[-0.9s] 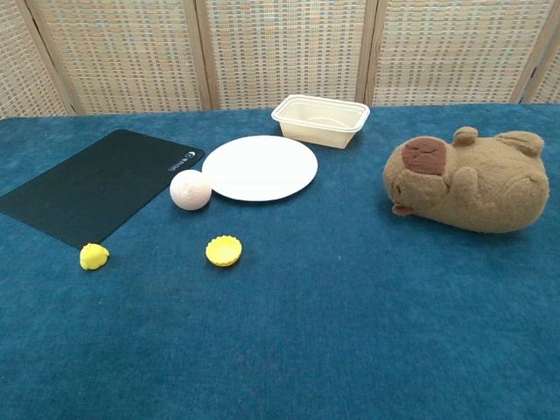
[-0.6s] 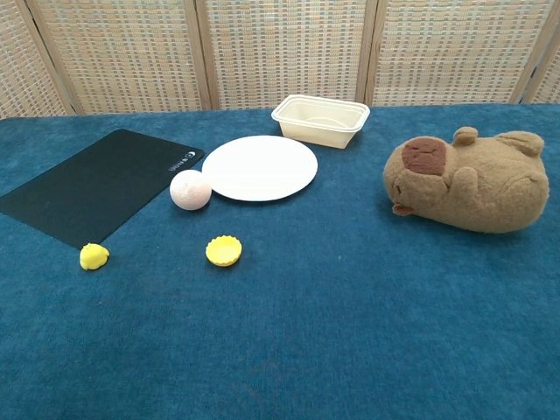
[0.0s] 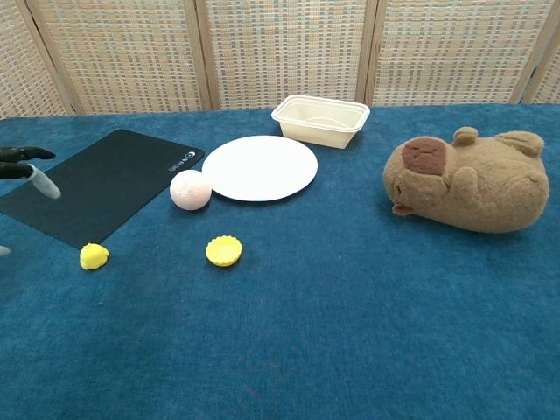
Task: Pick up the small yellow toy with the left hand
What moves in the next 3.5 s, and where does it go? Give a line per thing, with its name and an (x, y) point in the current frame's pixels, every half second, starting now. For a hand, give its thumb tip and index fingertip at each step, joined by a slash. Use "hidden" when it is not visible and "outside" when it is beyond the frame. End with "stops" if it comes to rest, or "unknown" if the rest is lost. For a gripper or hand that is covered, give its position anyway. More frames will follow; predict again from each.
small yellow toy: (94, 256) (94, 256) (94, 256) (97, 237) (161, 210) (220, 247) stops
silver robot hand: (8, 251)/(58, 195) (57, 266)/(93, 229) (81, 270)/(104, 244) (87, 251)/(107, 227) (152, 223)/(173, 200) (209, 259)/(231, 238) (218, 262)/(264, 213) (158, 197)/(216, 101)

